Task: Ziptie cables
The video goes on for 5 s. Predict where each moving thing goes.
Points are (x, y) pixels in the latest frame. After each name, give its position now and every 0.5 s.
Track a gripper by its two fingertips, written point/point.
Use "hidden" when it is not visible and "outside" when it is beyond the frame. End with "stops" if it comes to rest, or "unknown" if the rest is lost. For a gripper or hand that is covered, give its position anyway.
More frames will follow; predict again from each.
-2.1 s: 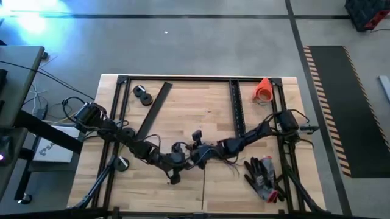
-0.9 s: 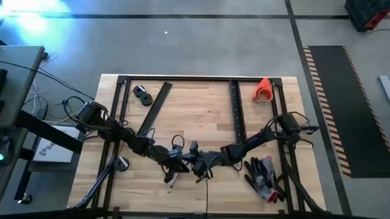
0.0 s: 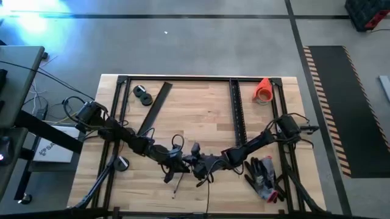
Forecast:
black zip tie: (208, 187) (208, 187) (208, 187) (208, 187) (208, 187) (208, 187) (207, 187) (207, 186) (206, 185) (204, 184) (199, 181)
black zip tie: hidden hidden hidden (185, 167) (185, 166) (185, 165) (185, 165) (185, 165) (185, 164) (185, 160) (186, 151)
left gripper: (190, 170)/(188, 172) (190, 170)/(188, 172) (189, 170)/(188, 172) (187, 169)/(186, 170) (186, 168)/(184, 170) (185, 168)/(184, 170) (185, 168)/(184, 170) (185, 167)/(184, 169) (185, 166)/(184, 168) (187, 161)/(186, 164) (189, 151)/(189, 153)
right gripper: (182, 158)/(182, 161) (182, 158)/(182, 160) (182, 158)/(182, 161) (181, 159)/(181, 161) (181, 160)/(182, 162) (183, 156)/(184, 161) (184, 155)/(185, 161) (183, 157)/(184, 161) (184, 157)/(184, 161) (190, 150)/(188, 161) (193, 145)/(190, 157)

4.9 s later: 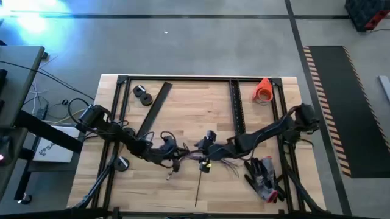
left gripper: (190, 151)/(189, 153) (189, 150)/(188, 153) (189, 150)/(188, 153) (188, 152)/(187, 157) (186, 156)/(185, 163) (184, 153)/(183, 162) (184, 154)/(183, 158) stops
right gripper: (194, 145)/(191, 157) (190, 143)/(185, 155) (184, 146)/(181, 153) (183, 149)/(182, 154) (185, 154)/(185, 157) (182, 155)/(182, 157) (180, 155)/(181, 157) (182, 155)/(182, 157) stops

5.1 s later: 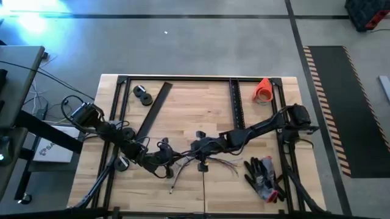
black zip tie: (204, 185) (204, 185) (204, 185) (202, 185) (200, 184) (201, 185) (201, 185) (201, 185) (197, 185) stops
black zip tie: (186, 158) (187, 158) (188, 159) (193, 160) (200, 162) (201, 163) (202, 165) (202, 166) (202, 174) (202, 175) (200, 179)
left gripper: (185, 155)/(184, 158) (186, 156)/(185, 158) (187, 156)/(186, 159) (186, 157)/(185, 160) (185, 159)/(183, 161) (185, 160)/(183, 162) (185, 160)/(183, 163) (185, 161)/(183, 163) (182, 164)/(180, 165) (181, 166)/(180, 168) (178, 162)/(177, 169)
right gripper: (185, 154)/(185, 156) (184, 155)/(185, 157) (184, 156)/(185, 158) (209, 162)/(208, 167) (239, 170)/(236, 178) (217, 164)/(215, 173) (194, 159)/(194, 168) (191, 162)/(191, 164) (210, 174)/(209, 176) (213, 179)/(213, 181) (199, 169)/(197, 178)

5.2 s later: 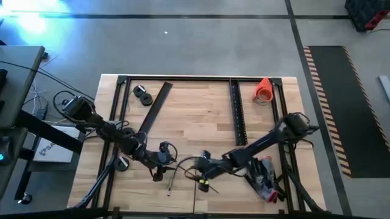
black zip tie: (195, 185) (195, 185) (195, 185) (195, 185) (197, 186) (206, 187) stops
black zip tie: (199, 180) (200, 178) (202, 176) (202, 175) (208, 178) (210, 182) (208, 183) stops
black slotted cable duct: (238, 112) (238, 112) (238, 112) (238, 112) (238, 112) (238, 112) (238, 112) (238, 112) (236, 113) (233, 116) (212, 123)
left gripper: (177, 160)/(175, 169) (180, 163)/(178, 172) (182, 168)/(181, 171) (182, 168)/(181, 171) (179, 164)/(178, 171) (178, 161)/(176, 167) (178, 159)/(177, 163) (178, 157)/(177, 160) (179, 156)/(178, 158) (181, 157)/(180, 159) (180, 154)/(180, 156)
right gripper: (193, 165)/(191, 177) (183, 165)/(182, 173) (181, 167)/(181, 171) (182, 167)/(181, 171) (185, 169)/(184, 172) (187, 171)/(186, 175) (202, 154)/(205, 158) (220, 134)/(229, 135) (230, 122)/(242, 122) (229, 125)/(239, 125) (225, 126)/(224, 134)

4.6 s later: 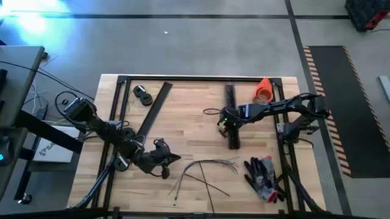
black zip tie: (206, 184) (206, 184) (206, 184) (206, 184) (206, 184) (202, 184) (200, 185) (201, 184) (199, 187) (190, 193) (175, 187)
black slotted cable duct: (232, 116) (207, 125) (202, 126) (201, 129) stops
left gripper: (181, 157)/(180, 159) (180, 153)/(180, 155) (180, 153)/(179, 155) (175, 169)/(174, 173) (179, 178)/(175, 185) (182, 180)/(176, 187) (180, 181)/(175, 186) (178, 182)/(175, 185) (174, 180)/(172, 183) (166, 176)/(165, 178) (166, 161)/(164, 164)
right gripper: (229, 125)/(238, 125) (224, 127)/(221, 136) (222, 125)/(220, 134) (212, 131)/(210, 142) (212, 141)/(209, 152) (215, 147)/(213, 158) (216, 149)/(214, 159) (216, 150)/(215, 161) (218, 158)/(217, 163) (223, 162)/(223, 166) (228, 165)/(228, 168)

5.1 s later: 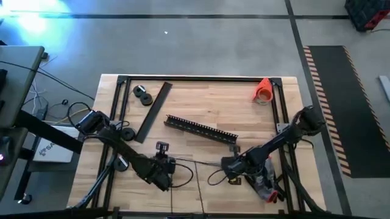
multicolored wire bundle: (197, 162) (203, 148) (208, 135) (208, 135) (206, 136) stops
black zip tie: (199, 187) (194, 171) (190, 155) (192, 154) (200, 156) (202, 154) (202, 155) (202, 155) (202, 155) (204, 157) (207, 159)
black zip tie: (171, 186) (173, 168) (175, 150) (177, 139) (184, 146) (185, 147) stops
left gripper: (166, 158)/(165, 161) (170, 140)/(169, 143) (175, 123)/(174, 126) (177, 123)/(175, 126) (179, 124)/(175, 134) (176, 135)/(173, 145) (170, 143)/(168, 153) (168, 146)/(167, 156) (170, 137)/(172, 146) (168, 123)/(171, 132) (162, 116)/(166, 123)
right gripper: (229, 165)/(229, 168) (232, 156)/(231, 159) (234, 146)/(233, 149) (237, 145)/(235, 149) (238, 139)/(235, 147) (240, 134)/(236, 144) (236, 139)/(233, 147) (238, 140)/(235, 146) (229, 140)/(227, 145) (209, 135)/(208, 140) (199, 132)/(199, 136)

